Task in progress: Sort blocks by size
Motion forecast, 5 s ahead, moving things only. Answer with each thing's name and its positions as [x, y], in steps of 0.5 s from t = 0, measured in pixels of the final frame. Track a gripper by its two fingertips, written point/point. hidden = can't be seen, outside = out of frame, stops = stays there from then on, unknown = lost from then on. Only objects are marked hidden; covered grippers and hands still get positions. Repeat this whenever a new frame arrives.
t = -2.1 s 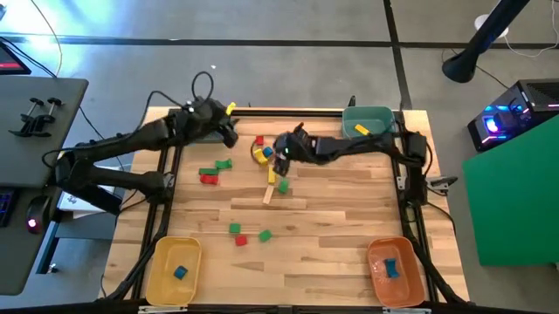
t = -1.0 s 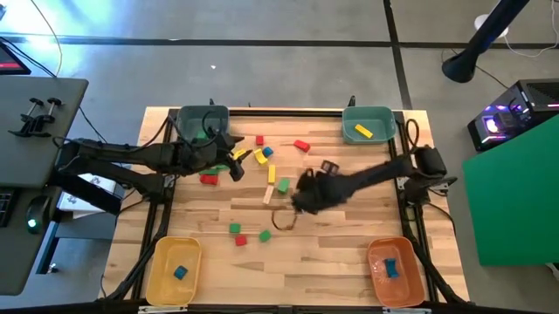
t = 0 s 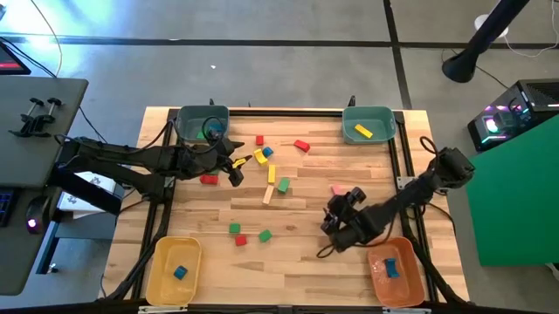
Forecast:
pink rectangular block: [337, 193] [337, 193] [337, 193] [340, 173] hidden hidden [354, 130] stops
robot's left gripper: [245, 144]/[252, 155] [245, 146]/[251, 157] [244, 144]/[251, 155] [244, 144]/[251, 155] [245, 143]/[252, 155] [245, 143]/[252, 155] [246, 143]/[252, 155] [246, 146]/[253, 158] [251, 146]/[257, 159] [255, 161]/[260, 174] [221, 169]/[229, 178]
robot's right gripper: [324, 208]/[334, 197] [337, 198]/[349, 190] [333, 197]/[342, 190] [334, 183]/[338, 180] [358, 132]/[364, 130] [355, 134]/[360, 133] [355, 129]/[365, 126] [351, 156]/[358, 150] [298, 193]/[300, 183] [289, 188]/[293, 175] [289, 203]/[292, 190]

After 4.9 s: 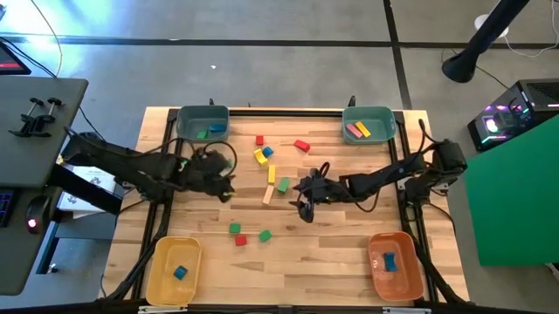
green arch block: [224, 164] hidden hidden hidden hidden hidden hidden [286, 170] [292, 178] [300, 188] [318, 209]
robot's left gripper: [226, 165]/[233, 175] [219, 164]/[227, 170] [223, 165]/[230, 172] [234, 167]/[240, 174] [235, 171]/[240, 179] [239, 172]/[241, 174] [262, 175]/[262, 175] [285, 175]/[285, 175] [286, 174]/[286, 174] [286, 173]/[286, 175] [286, 169]/[286, 178]
robot's right gripper: [289, 202]/[292, 189] [287, 203]/[290, 190] [287, 203]/[290, 190] [288, 202]/[291, 189] [288, 202]/[292, 189] [287, 199]/[292, 187] [281, 197]/[283, 183] [284, 174]/[289, 161] [281, 172]/[287, 160] [282, 174]/[286, 166] [317, 215]/[319, 208]

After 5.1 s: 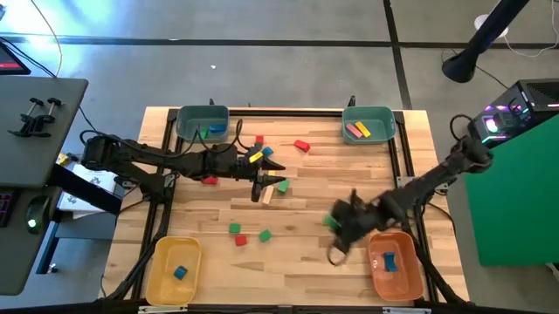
green arch block: [331, 222] hidden hidden [380, 269] stops
robot's left gripper: [286, 169]/[286, 178] [285, 170]/[285, 178] [285, 169]/[285, 177] [285, 168]/[286, 177] [284, 165]/[285, 173] [271, 176]/[274, 183] [252, 185]/[257, 190] [253, 187]/[259, 193] [261, 188]/[266, 193] [264, 193]/[273, 201] [264, 193]/[273, 202]
robot's right gripper: [332, 232]/[335, 225] [382, 279]/[388, 275] [381, 280]/[391, 275] [388, 254]/[397, 249] [336, 216]/[342, 209] [294, 190]/[298, 180] [297, 154]/[303, 141] [300, 149]/[308, 139] [297, 159]/[305, 148] [298, 164]/[305, 152] [298, 170]/[304, 158]

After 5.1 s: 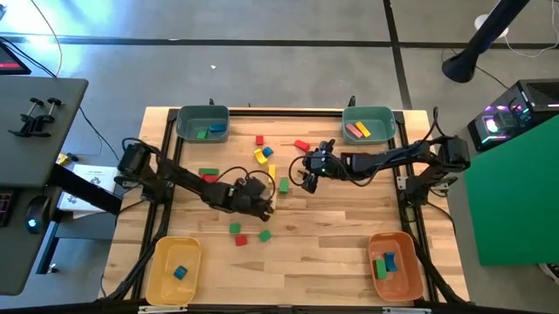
plain wooden rectangular block: [273, 200] hidden hidden [249, 188] [257, 184] [279, 188] [285, 189] [296, 182] hidden hidden [362, 133]
robot's left gripper: [258, 191]/[268, 201] [243, 182]/[254, 191] [245, 184]/[244, 197] [244, 184]/[244, 192] [249, 180]/[249, 183] [279, 186]/[279, 190] [285, 190]/[285, 194] [285, 185]/[285, 192] [281, 179]/[283, 189] stops
robot's right gripper: [298, 171]/[304, 158] [298, 171]/[304, 158] [296, 174]/[302, 161] [295, 182]/[299, 169] [299, 195]/[302, 181] [300, 201]/[299, 185] [284, 197]/[284, 181] [285, 187]/[286, 181] [345, 124]/[350, 120] [358, 122]/[362, 120] [355, 130]/[359, 127]

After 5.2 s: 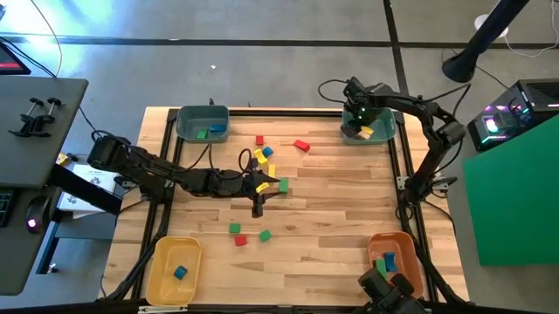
green cube: [265, 235] [265, 235] [265, 235] [265, 235] [265, 235] [265, 235] [265, 235] [266, 234] hidden hidden [184, 261]
robot's left gripper: [280, 182]/[281, 193] [278, 180]/[280, 190] [265, 190]/[267, 200] [262, 222]/[262, 232] [267, 236]/[265, 250] [272, 227]/[274, 242] [267, 228]/[272, 241] [269, 236]/[270, 242] [226, 247]/[226, 253] [181, 260]/[184, 266] [181, 260]/[186, 267]
robot's right gripper: [355, 131]/[361, 126] [363, 116]/[372, 109] [325, 142]/[331, 132] [322, 177]/[324, 167] [327, 193]/[328, 183] stops

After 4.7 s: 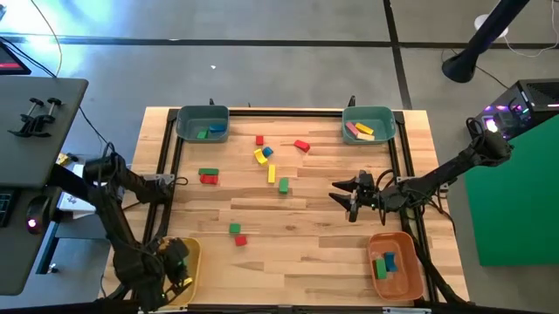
robot's left gripper: [181, 260]/[185, 267] [180, 259]/[186, 265] [175, 257]/[183, 266] [195, 242]/[201, 252] [226, 186]/[234, 195] [225, 153]/[234, 160] [254, 153]/[260, 162] [253, 132]/[261, 137] [270, 131]/[277, 137] [299, 138]/[302, 146] [308, 144]/[312, 152]

